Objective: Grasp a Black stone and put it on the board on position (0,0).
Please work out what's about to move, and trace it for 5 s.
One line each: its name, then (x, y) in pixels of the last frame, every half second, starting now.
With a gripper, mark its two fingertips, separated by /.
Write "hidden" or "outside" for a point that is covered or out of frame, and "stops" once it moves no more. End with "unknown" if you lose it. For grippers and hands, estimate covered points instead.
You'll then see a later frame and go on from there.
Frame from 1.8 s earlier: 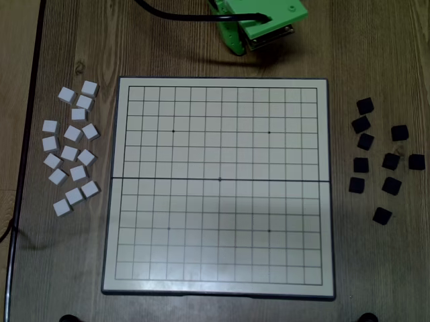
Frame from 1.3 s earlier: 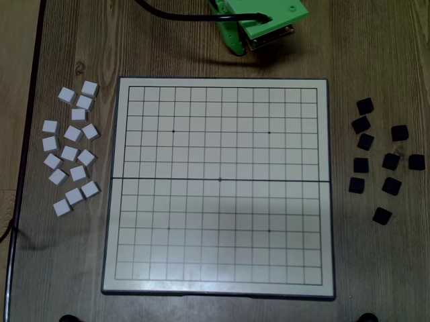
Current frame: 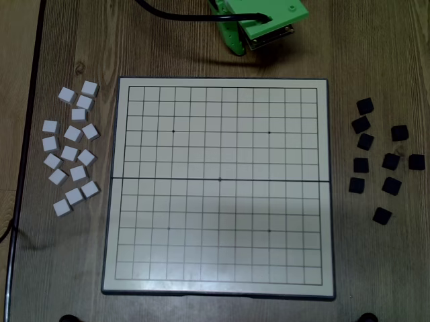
gripper: (252, 44)/(252, 44) (258, 43)/(258, 43) (272, 16)/(272, 16) (308, 24)/(308, 24) (345, 38)/(345, 38) (357, 42)/(357, 42) (370, 64)/(370, 64) (359, 69)/(359, 69) (363, 74)/(363, 74) (361, 83)/(357, 84) (360, 85)/(355, 86)

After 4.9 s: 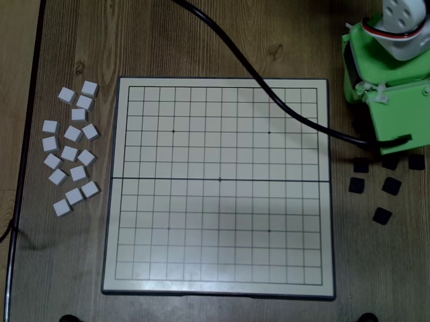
gripper: (361, 84)/(356, 85) (358, 87)/(353, 88) (354, 90)/(350, 91) (353, 94)/(353, 94) (352, 92)/(352, 92) (374, 89)/(374, 89) (340, 89)/(340, 89) (290, 82)/(289, 82) (245, 63)/(245, 63) (220, 76)/(220, 76) (233, 143)/(233, 143)

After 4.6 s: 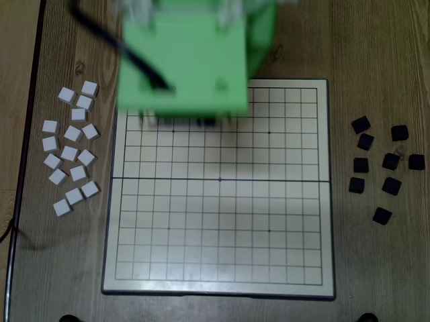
gripper: (218, 95)/(218, 95) (232, 146)/(232, 146) (237, 153)/(237, 153) (230, 151)/(230, 151) (229, 157)/(229, 157) (229, 160)/(229, 160) (229, 162)/(229, 162) (229, 164)/(229, 164) (230, 161)/(230, 161) (230, 162)/(230, 162) (226, 159)/(226, 159)

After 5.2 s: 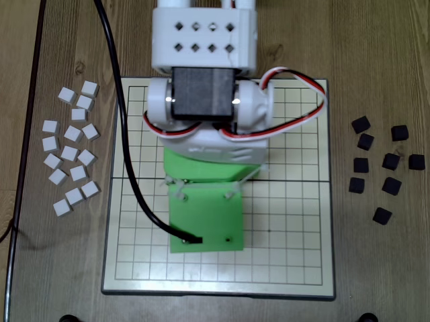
gripper: (226, 159)/(226, 159) (226, 159)/(226, 159) (226, 157)/(226, 157) (229, 154)/(229, 154) (233, 167)/(233, 167) (230, 163)/(230, 163) (230, 163)/(229, 163) (230, 160)/(230, 160) (230, 163)/(222, 163) (230, 153)/(222, 153) (236, 141)/(234, 142)

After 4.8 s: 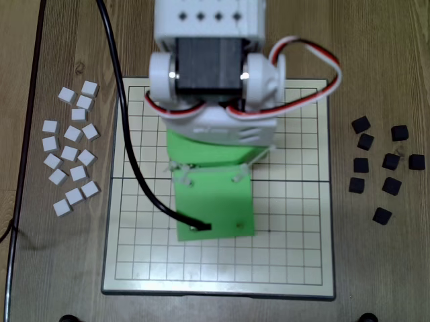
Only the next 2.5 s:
gripper: (230, 148)/(222, 148) (231, 107)/(231, 107) (231, 51)/(231, 51) (233, 44)/(233, 44) (233, 50)/(233, 50) (234, 49)/(234, 49)

